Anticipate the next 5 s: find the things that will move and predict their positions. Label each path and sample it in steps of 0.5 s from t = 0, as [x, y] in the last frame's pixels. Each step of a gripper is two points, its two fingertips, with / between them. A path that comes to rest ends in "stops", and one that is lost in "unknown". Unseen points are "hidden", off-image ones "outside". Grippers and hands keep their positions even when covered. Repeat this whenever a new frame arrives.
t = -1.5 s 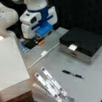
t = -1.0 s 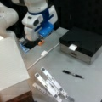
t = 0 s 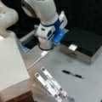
gripper: [53, 45]/[61, 35] [57, 45]/[65, 35] [61, 48]/[68, 37] [64, 49]/[70, 38] [65, 52]/[70, 40] [66, 53]/[71, 41] [67, 52]/[72, 41] [69, 53]/[73, 42] [71, 55]/[75, 44] [71, 55]/[76, 44] [72, 52]/[75, 45]

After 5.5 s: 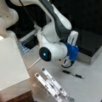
black jewelry box lid with white tab: [83, 39] [83, 39] [83, 37] [84, 34] [85, 31] [86, 27] [87, 25] [88, 24] [90, 22] [91, 21] [91, 21]
gripper: [74, 48]/[75, 45] [74, 47]/[74, 46] [74, 45]/[75, 44] [76, 38]/[76, 38] [78, 33]/[78, 32] [80, 25]/[81, 25] [82, 20]/[82, 19] [84, 16]/[84, 15] [85, 13]/[85, 12] [85, 10]/[86, 9] [86, 12]/[88, 3]

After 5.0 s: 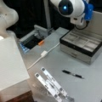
black jewelry box lid with white tab: [91, 21] [93, 20] [94, 19] stops
gripper: [86, 12]/[88, 3] [87, 12]/outside [87, 11]/outside [86, 13]/outside [80, 17]/[84, 3] [71, 22]/[76, 9] [65, 26]/[71, 14] [59, 29]/[65, 17] [53, 33]/[60, 22] [46, 33]/[53, 23] [41, 32]/[48, 24]

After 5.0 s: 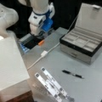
gripper: [41, 32]/[48, 24] [37, 33]/[44, 25] [37, 34]/[45, 27] [39, 35]/[43, 31] [40, 38]/[40, 37] [41, 41]/[41, 41] [43, 45]/[43, 45] [44, 47]/[44, 47] [44, 50]/[44, 50] [44, 51]/[44, 51] [45, 52]/[46, 52]

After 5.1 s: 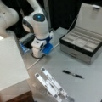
gripper: [46, 52]/[46, 52] [46, 53]/[46, 53] [46, 52]/[47, 52] [47, 50]/[47, 50] [44, 49]/[44, 49] [43, 45]/[43, 45] [42, 43]/[42, 43] [40, 39]/[40, 39] [38, 40]/[44, 35] [39, 39]/[47, 32] [44, 40]/[52, 32]

